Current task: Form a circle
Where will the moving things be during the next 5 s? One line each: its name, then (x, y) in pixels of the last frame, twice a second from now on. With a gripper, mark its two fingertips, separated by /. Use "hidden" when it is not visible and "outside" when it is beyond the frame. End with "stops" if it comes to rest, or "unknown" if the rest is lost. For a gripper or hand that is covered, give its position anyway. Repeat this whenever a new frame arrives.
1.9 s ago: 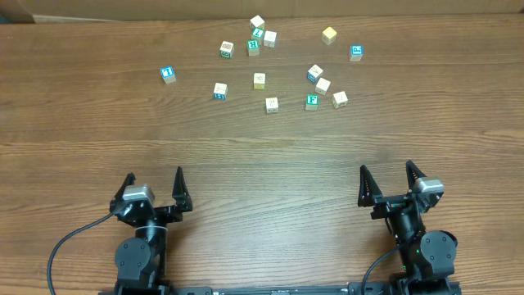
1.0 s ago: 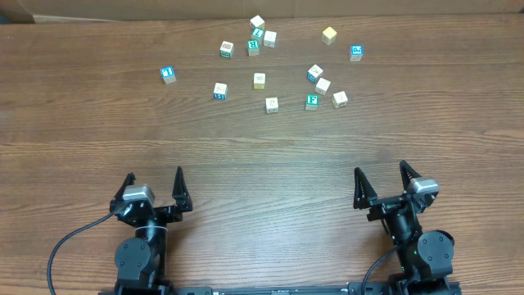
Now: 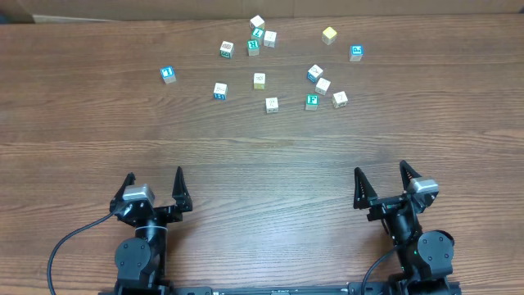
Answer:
robot's left gripper: (133, 176)/(175, 170) (133, 176)/(175, 170) (133, 176)/(175, 170) (133, 176)/(175, 170) (133, 176)/(175, 170) (133, 176)/(175, 170) (140, 167)/(186, 171) (115, 131)/(179, 154) (152, 61)/(202, 71) (201, 90)/(202, 90) (197, 90)/(211, 90)

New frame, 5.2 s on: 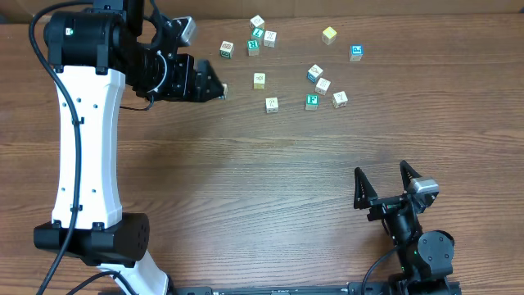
robot's left gripper: (190, 91)/(218, 90) (185, 90)/(225, 89) (185, 90)/(225, 89) (185, 90)/(225, 89) (185, 76)/(225, 75) (201, 31)/(210, 31) (235, 23)/(237, 23) (259, 57)/(287, 57) (261, 93)/(287, 93) (261, 106)/(277, 105) (263, 101)/(276, 100)

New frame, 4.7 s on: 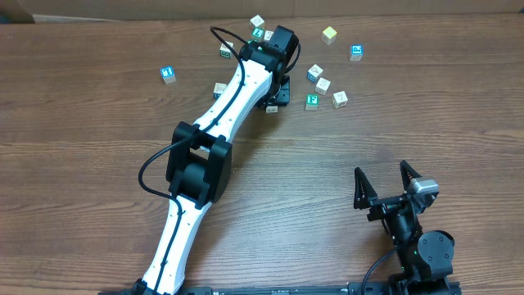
white picture block: (272, 105) (272, 105) (272, 106) (271, 107) (263, 110) (252, 125) (240, 143) (234, 162) (237, 169) stops
robot's left gripper: (261, 102)/(277, 101) (264, 100)/(275, 99) (265, 102)/(276, 101) (267, 103)/(276, 103) (259, 109)/(268, 109) (237, 120)/(247, 121) (238, 134)/(246, 135) (230, 157)/(237, 158) (235, 162)/(241, 161) (229, 169)/(244, 168) (229, 170)/(244, 169)

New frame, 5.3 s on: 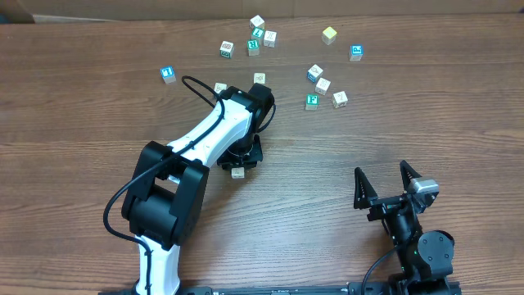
white block with blue H: (220, 91) (220, 91) (220, 91) (220, 91) hidden (220, 91) (220, 91) (220, 91) (220, 91) (220, 92) (216, 101)
robot's left gripper: (231, 170)/(242, 169) (232, 172)/(247, 170) (235, 171)/(245, 170) (225, 171)/(253, 168) (223, 135)/(256, 130) (251, 68)/(254, 67) (232, 94)/(254, 92) (204, 81)/(227, 78) (208, 84)/(231, 82) (214, 87)/(226, 86) (214, 95)/(221, 94)

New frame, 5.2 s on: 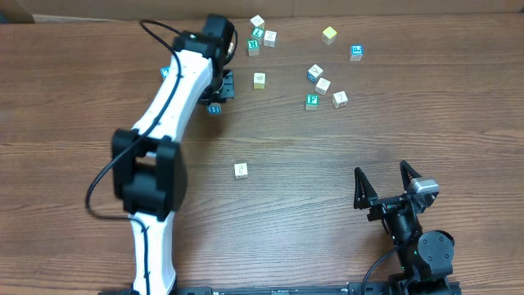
white block with blue H: (215, 105) (209, 143) (204, 168) (206, 178) (219, 171) (222, 170) (223, 170) (224, 168) (225, 167) (230, 162) (251, 150)
robot's left gripper: (211, 99)/(217, 99) (207, 138)/(214, 138) (207, 162)/(214, 162) (198, 170)/(205, 169) (214, 165)/(219, 164) (215, 166)/(220, 165) (216, 164)/(222, 162) (217, 164)/(222, 162) (218, 161)/(224, 159) (217, 159)/(223, 158) (249, 145)/(256, 144)

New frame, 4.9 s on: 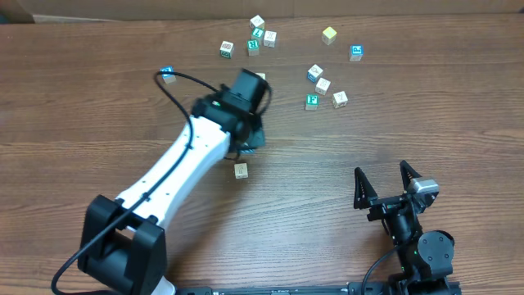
white block with blue H: (248, 147) (261, 163) (270, 172) (271, 171) hidden hidden (254, 162) (251, 161) stops
robot's left gripper: (241, 139)/(247, 138) (269, 167)/(275, 167) (263, 166)/(272, 166) (265, 163)/(273, 163) (259, 154)/(266, 154) (255, 147)/(262, 147) (247, 148)/(256, 147) stops

